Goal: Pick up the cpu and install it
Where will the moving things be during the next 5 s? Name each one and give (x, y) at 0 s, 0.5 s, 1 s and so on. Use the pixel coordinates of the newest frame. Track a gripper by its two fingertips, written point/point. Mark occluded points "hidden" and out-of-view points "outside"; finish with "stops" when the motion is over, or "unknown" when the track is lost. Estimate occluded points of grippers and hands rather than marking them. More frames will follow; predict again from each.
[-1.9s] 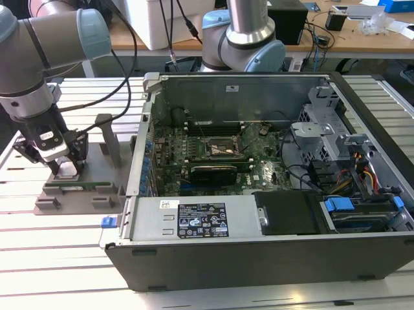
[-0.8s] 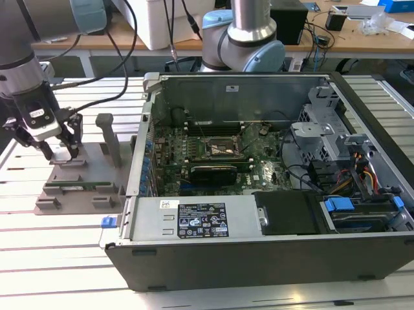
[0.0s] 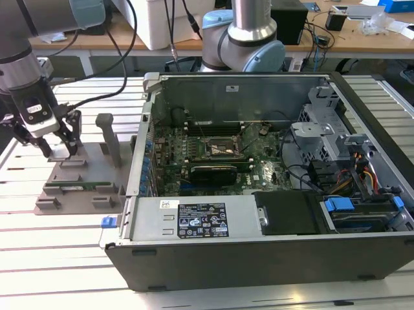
silver square CPU: (60, 153) (59, 151) (58, 149) (57, 147) (56, 145) (54, 143) (53, 141) (51, 138) (50, 135) (48, 131) (46, 128)
gripper: (71, 152)/(48, 154) (70, 151)/(48, 153) (70, 150)/(47, 152) (69, 148)/(46, 150) (67, 145)/(45, 147) (66, 143)/(43, 144) (65, 141)/(42, 142) (64, 138)/(41, 140) (62, 135)/(39, 136) (61, 131)/(36, 132) (59, 128)/(35, 129)

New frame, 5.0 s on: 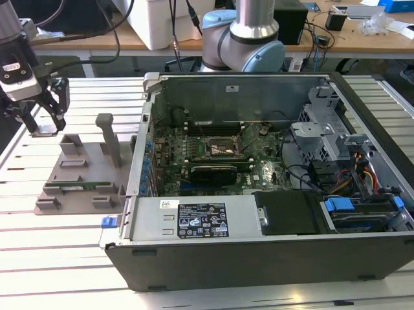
silver square CPU: (46, 128) (43, 123) (40, 118) (38, 113) (36, 109) (30, 100) (27, 94) (23, 88) (19, 82) (20, 81) (25, 81)
gripper: (59, 128)/(35, 129) (56, 122)/(31, 123) (54, 118)/(29, 119) (52, 114)/(26, 115) (50, 110)/(24, 111) (46, 101)/(19, 102) (43, 94)/(15, 95) (40, 88)/(12, 89) (37, 82)/(9, 83) stops

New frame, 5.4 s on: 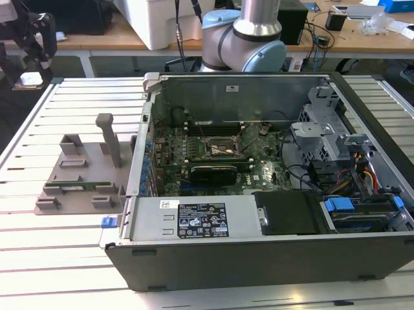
silver square CPU: (30, 81) (39, 81) (49, 81) (58, 81) (68, 81) (79, 81) (88, 81) (95, 81) (102, 81) (109, 82) (116, 82)
gripper: (46, 80)/(18, 81) (55, 81)/(27, 82) (64, 81)/(36, 82) (75, 81)/(47, 82) (86, 81)/(58, 82) (94, 81)/(67, 82) (102, 81)/(75, 82) (113, 81)/(86, 82) (120, 82)/(93, 82) (125, 82)/(98, 83) (131, 83)/(104, 84)

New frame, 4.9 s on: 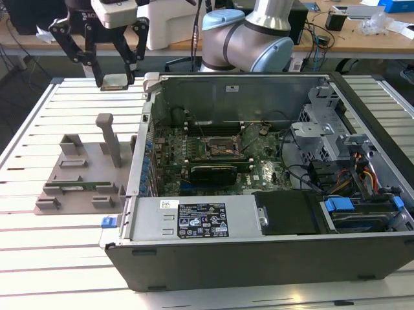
silver square CPU: (115, 82) (124, 83) (134, 83) (144, 84) (154, 85) (164, 88) (172, 92) (178, 96) (183, 99) (188, 102) (193, 105)
gripper: (129, 83)/(102, 84) (137, 84)/(111, 85) (144, 85)/(118, 86) (156, 85)/(131, 86) (166, 86)/(142, 87) (176, 88)/(152, 89) (184, 93)/(161, 94) (190, 97)/(167, 98) (195, 100)/(172, 101) (199, 103)/(177, 104) (203, 106)/(181, 106)

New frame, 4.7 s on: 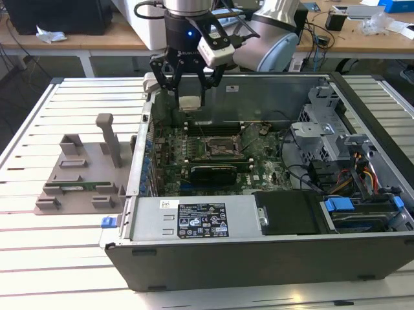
silver square CPU: (190, 103) (195, 106) (201, 109) (207, 113) (213, 116) (217, 119) (220, 123) (223, 127) stops
gripper: (200, 104)/(179, 105) (204, 107)/(183, 108) (210, 110)/(190, 111) (218, 114)/(198, 114) (223, 117)/(204, 118) (227, 120)/(207, 121) (230, 124)/(210, 125) (232, 127)/(212, 128) stops

